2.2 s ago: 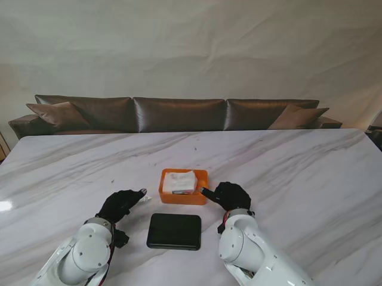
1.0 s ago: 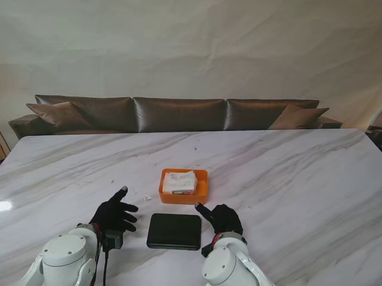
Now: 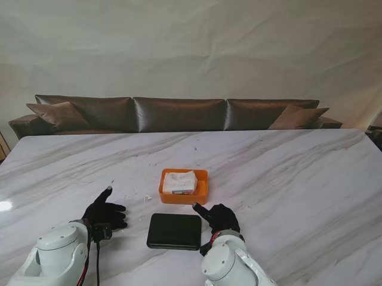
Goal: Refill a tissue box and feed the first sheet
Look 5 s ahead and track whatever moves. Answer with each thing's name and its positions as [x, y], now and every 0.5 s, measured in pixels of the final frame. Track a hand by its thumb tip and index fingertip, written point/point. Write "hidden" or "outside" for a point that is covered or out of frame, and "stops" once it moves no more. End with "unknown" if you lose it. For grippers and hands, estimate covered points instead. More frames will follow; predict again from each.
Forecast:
dark rectangular box lid: [174, 231] [173, 231] [169, 233] [174, 232] [179, 231] [181, 227] stops
left robot hand: [110, 187]/[126, 209] [119, 194]/[132, 217] [130, 198]/[140, 222] [139, 195]/[148, 218] [147, 192]/[156, 215] [150, 187]/[157, 210] [147, 182]/[154, 203] [148, 183]/[155, 205] [151, 186]/[157, 208] [154, 189]/[158, 212] [155, 189]/[159, 211]
right robot hand: [193, 204]/[209, 217] [191, 204]/[205, 222] [184, 206]/[196, 220] [189, 207]/[201, 221] [194, 207]/[205, 222] [193, 203]/[206, 218] [198, 199]/[209, 215] stops

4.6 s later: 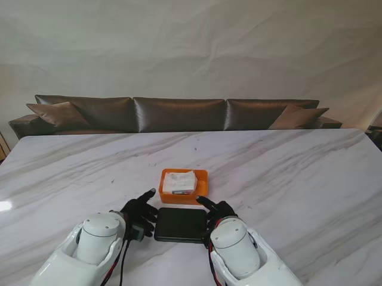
dark rectangular box lid: [181, 225] [181, 225] [180, 225] [180, 225] [178, 223] [177, 221] [176, 216] [177, 212] [180, 201] [184, 191] [185, 182]
left robot hand: [154, 189]/[159, 212] [155, 188]/[159, 211] [156, 188]/[159, 210] [156, 188]/[159, 210] [156, 187]/[158, 209] [155, 183]/[157, 205] [154, 178]/[156, 200] [155, 173]/[156, 195] [159, 163]/[160, 185] [164, 153]/[164, 175] [165, 144]/[166, 167]
right robot hand: [197, 198]/[207, 216] [195, 197]/[207, 215] [194, 197]/[206, 215] [193, 195]/[205, 214] [192, 194]/[204, 213] [190, 192]/[204, 211] [189, 190]/[202, 207] [190, 185]/[203, 203] [194, 175]/[207, 193] [197, 165]/[209, 184] [198, 156]/[210, 175]

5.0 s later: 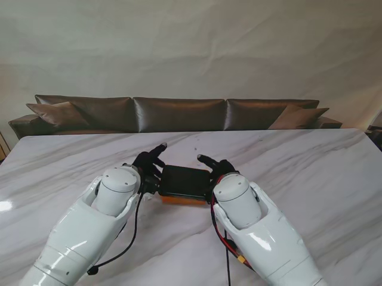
left robot hand: [165, 144]/[166, 167] [165, 142]/[165, 164] [165, 141]/[165, 163] [165, 142]/[165, 164] [165, 143]/[165, 165] [166, 145]/[165, 167] [164, 149]/[164, 171] [161, 152]/[159, 173] [162, 163]/[154, 177] [165, 170]/[151, 179] [165, 170]/[151, 179]
right robot hand: [198, 156]/[210, 175] [196, 151]/[208, 171] [196, 152]/[209, 171] [196, 151]/[208, 171] [197, 151]/[208, 171] [198, 151]/[208, 172] [199, 153]/[208, 173] [202, 155]/[211, 175] [206, 165]/[218, 179] [206, 171]/[221, 180] [203, 171]/[217, 178]

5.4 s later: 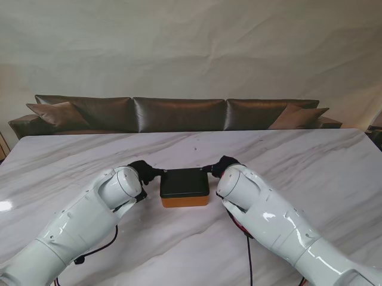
left robot hand: [167, 171]/[153, 180] [167, 172]/[154, 181] [166, 173]/[155, 180] [167, 174]/[155, 180] [167, 173]/[154, 181] [167, 173]/[153, 182] [168, 179]/[154, 184] [169, 185]/[157, 187] [169, 185]/[157, 188] [167, 178]/[153, 187] [159, 174]/[147, 184]
right robot hand: [200, 169]/[213, 175] [198, 171]/[210, 176] [196, 172]/[207, 177] [197, 174]/[207, 178] [198, 174]/[208, 179] [197, 174]/[209, 180] [200, 182]/[209, 187] [200, 186]/[207, 189] [200, 187]/[207, 189] [198, 185]/[210, 192] [202, 184]/[215, 190]

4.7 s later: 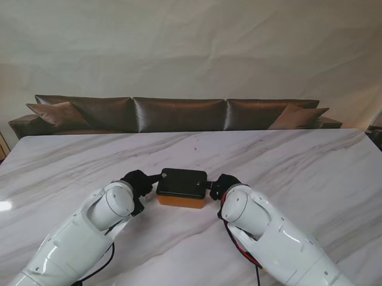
left robot hand: [166, 175]/[152, 187] [156, 180]/[144, 182] [158, 190]/[147, 182] [163, 196]/[153, 184] [167, 201]/[158, 186] [169, 196]/[158, 184] [167, 183]/[155, 181] [165, 180]/[153, 184] [160, 179]/[151, 186] [153, 190]/[143, 181] [156, 203]/[149, 184]
right robot hand: [198, 184]/[211, 193] [201, 188]/[215, 189] [198, 196]/[212, 189] [196, 200]/[209, 189] [194, 203]/[206, 190] [195, 200]/[207, 188] [192, 195]/[205, 188] [193, 193]/[205, 190] [197, 193]/[209, 196] [204, 202]/[216, 195] [203, 202]/[214, 190]

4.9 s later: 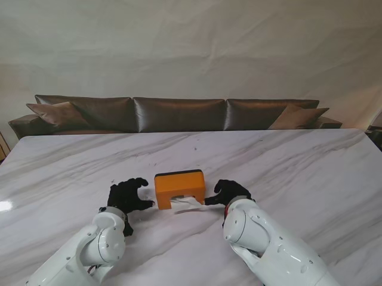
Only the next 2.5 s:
dark rectangular box lid: [179, 184] [182, 184] [182, 193] [181, 201] [180, 206] [180, 206]
orange tissue box: [180, 190] [182, 190] [182, 193] [181, 196] stops
left robot hand: [155, 204]/[147, 184] [164, 201]/[156, 183] [168, 192]/[157, 184] [164, 189]/[153, 184] [157, 193]/[148, 180] [155, 200]/[149, 174]
right robot hand: [204, 202]/[215, 191] [198, 201]/[210, 189] [196, 200]/[208, 190] [197, 199]/[210, 192] [202, 198]/[215, 191] [207, 192]/[220, 175]

